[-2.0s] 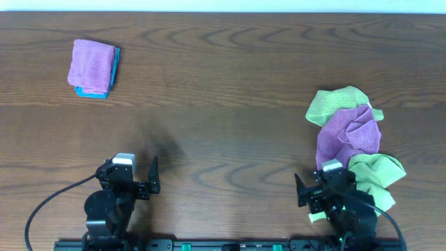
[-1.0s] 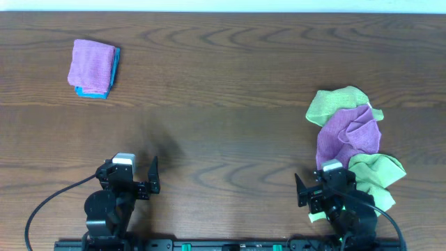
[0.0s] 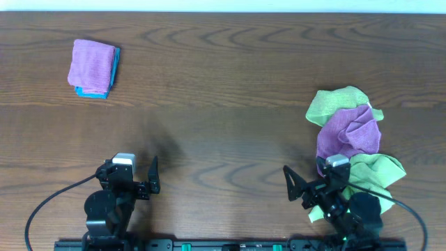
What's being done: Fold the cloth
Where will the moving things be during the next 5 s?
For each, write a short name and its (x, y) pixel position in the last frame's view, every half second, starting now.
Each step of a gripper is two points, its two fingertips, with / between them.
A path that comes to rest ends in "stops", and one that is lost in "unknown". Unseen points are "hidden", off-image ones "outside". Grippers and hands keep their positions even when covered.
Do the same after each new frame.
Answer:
light green cloth: (341, 107) (341, 107) (341, 107) (341, 107) (341, 107) (293, 85) (213, 105) (194, 118) stops
robot's right gripper: (286, 167)/(315, 158) (288, 144)/(311, 139) (278, 105)/(306, 107) (300, 102)/(329, 112) (313, 108)/(324, 111) (287, 72)/(287, 72) (244, 44)/(268, 34) (245, 94)/(272, 74) (222, 135)/(231, 126) (202, 126)/(209, 119) (198, 119)/(205, 110)

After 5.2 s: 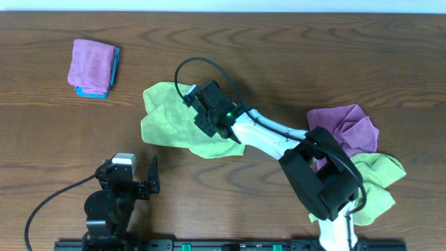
light green cloth: (193, 120) (193, 120) (193, 120) (210, 113) (239, 100) stops
robot's left gripper: (122, 154)/(156, 159) (122, 154)/(156, 159) (122, 154)/(156, 159) (122, 154)/(156, 159) (122, 154)/(156, 159) (122, 154)/(156, 159) (122, 154)/(156, 159) (157, 164)/(176, 166) (164, 170)/(173, 162) (162, 160)/(173, 156) (158, 131)/(179, 124)
robot's right gripper: (200, 117)/(208, 109) (198, 119)/(202, 114) (200, 117)/(200, 117) (229, 81)/(229, 81) (284, 75)/(314, 74) (275, 80)/(275, 80) (275, 133)/(275, 133) (286, 229)/(311, 196) (289, 243)/(311, 205) (291, 228)/(318, 193) (281, 206)/(312, 176)

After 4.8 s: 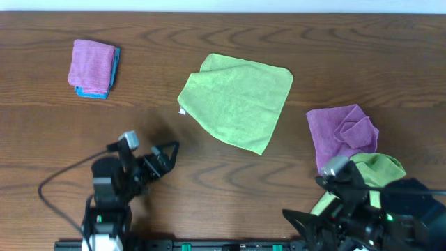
light green cloth: (239, 100) (239, 100) (239, 100) (239, 101) (241, 102) (242, 104) (242, 105) (242, 106) (240, 108) stops
robot's left gripper: (160, 151)/(177, 143) (160, 107)/(182, 102) (170, 86)/(191, 83) (180, 92)/(200, 90) (192, 110)/(207, 104) (197, 131)/(209, 120) (196, 136)/(204, 130) (194, 141)/(201, 136) (180, 141)/(189, 138) (180, 150)/(192, 148) (177, 154)/(192, 151)
robot's right gripper: (285, 212)/(315, 181) (281, 204)/(311, 174) (281, 204)/(311, 172) (280, 204)/(311, 172) (280, 204)/(311, 172) (280, 205)/(309, 173) (279, 205)/(309, 173) (280, 205)/(310, 172) (281, 201)/(313, 170) (260, 177)/(290, 162) (275, 159)/(292, 159)

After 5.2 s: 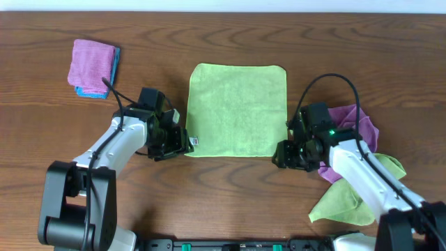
light green cloth: (237, 111) (237, 111) (237, 111) (237, 111) (237, 113) (238, 122) (239, 130) (237, 130) (237, 124) stops
robot's left gripper: (178, 152)/(193, 148) (182, 156)/(197, 151) (185, 152)/(198, 147) (194, 153)/(194, 153) (194, 153)/(194, 153) (194, 155)/(194, 155) (186, 164)/(186, 164) (184, 135)/(185, 134) (189, 108)/(189, 107) (190, 126)/(190, 126) (182, 131)/(203, 121)
robot's right gripper: (273, 160)/(288, 161) (274, 155)/(288, 156) (277, 153)/(289, 156) (280, 155)/(294, 158) (278, 152)/(283, 153) (283, 162)/(283, 162) (289, 167)/(289, 167) (286, 138)/(286, 138) (280, 107)/(280, 107) (280, 131)/(280, 131) (277, 130)/(281, 131)

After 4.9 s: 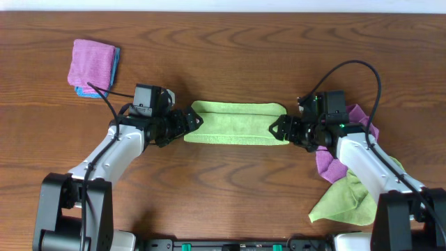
robot's left gripper: (180, 131)/(202, 121) (182, 130)/(202, 121) (179, 128)/(199, 120) (183, 131)/(199, 124) (188, 128)/(199, 124) (189, 131)/(199, 126) (190, 133)/(200, 128) (190, 135)/(200, 130) (189, 135)/(194, 132) (189, 133)/(194, 130) (192, 131)/(193, 131)
robot's right gripper: (272, 129)/(287, 134) (273, 126)/(288, 130) (271, 128)/(284, 132) (275, 128)/(279, 129) stops

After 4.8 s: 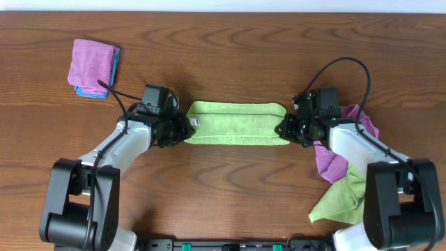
light green cloth: (237, 123) (237, 123) (237, 123) (239, 120) (240, 119) (240, 119) (240, 119) (235, 120) (227, 120) (222, 121) (221, 121)
robot's left gripper: (190, 132)/(195, 130) (192, 130)/(193, 130) (192, 108)/(192, 108) (193, 98)/(193, 98) (192, 110)/(193, 110) (182, 128)/(202, 116) (197, 103)/(197, 103) (201, 117)/(201, 117) (189, 125)/(190, 124) (181, 123)/(182, 122) (182, 122)/(182, 122)
robot's right gripper: (276, 129)/(277, 129) (275, 128)/(275, 128) (276, 112)/(276, 112) (278, 101)/(278, 101) (278, 111)/(278, 111) (272, 119)/(287, 124) (287, 106)/(287, 106) (292, 108)/(292, 108) (292, 110)/(292, 110) (263, 111)/(281, 116) (248, 119)/(258, 122)

